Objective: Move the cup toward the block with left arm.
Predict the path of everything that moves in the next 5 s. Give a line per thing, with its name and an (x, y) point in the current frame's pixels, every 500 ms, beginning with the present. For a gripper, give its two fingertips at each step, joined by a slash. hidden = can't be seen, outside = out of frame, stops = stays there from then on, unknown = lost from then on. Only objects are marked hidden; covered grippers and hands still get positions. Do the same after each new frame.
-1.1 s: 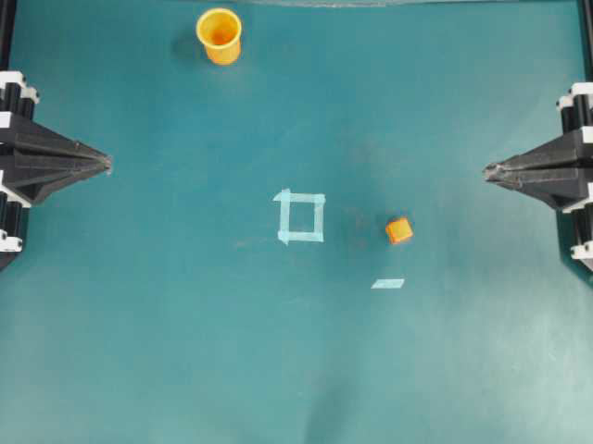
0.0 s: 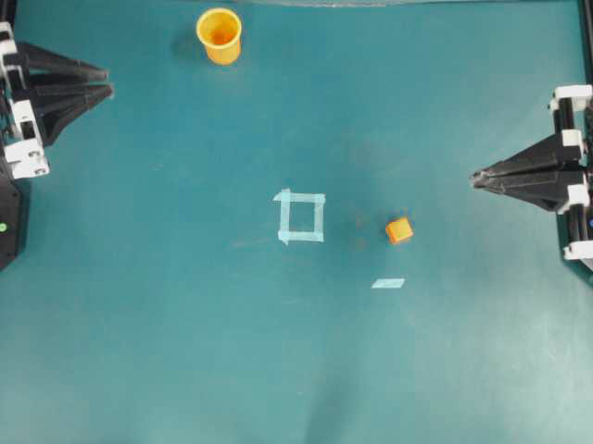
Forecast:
orange cup: (220, 36) (220, 36) (220, 36) (220, 36) (221, 35) (222, 34) (223, 32) (259, 35) (307, 82) (355, 129) (395, 175)
left gripper: (108, 74)/(113, 90) (113, 60)/(135, 94) (158, 51)/(187, 83) (177, 48)/(206, 79) (194, 39)/(224, 66) (211, 28)/(243, 51) (211, 26)/(242, 50) (243, 30)/(272, 58) (292, 74)/(317, 107) (341, 119)/(362, 157) (384, 162)/(398, 204)

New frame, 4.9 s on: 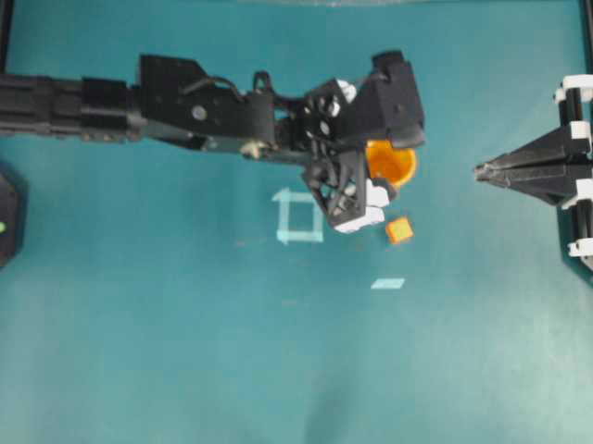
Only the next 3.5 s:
orange cup: (388, 166) (416, 205) (416, 218) (412, 216) stops
left gripper: (377, 153)/(392, 194) (405, 192)/(417, 236) (406, 204)/(416, 248) (402, 202)/(412, 245) stops

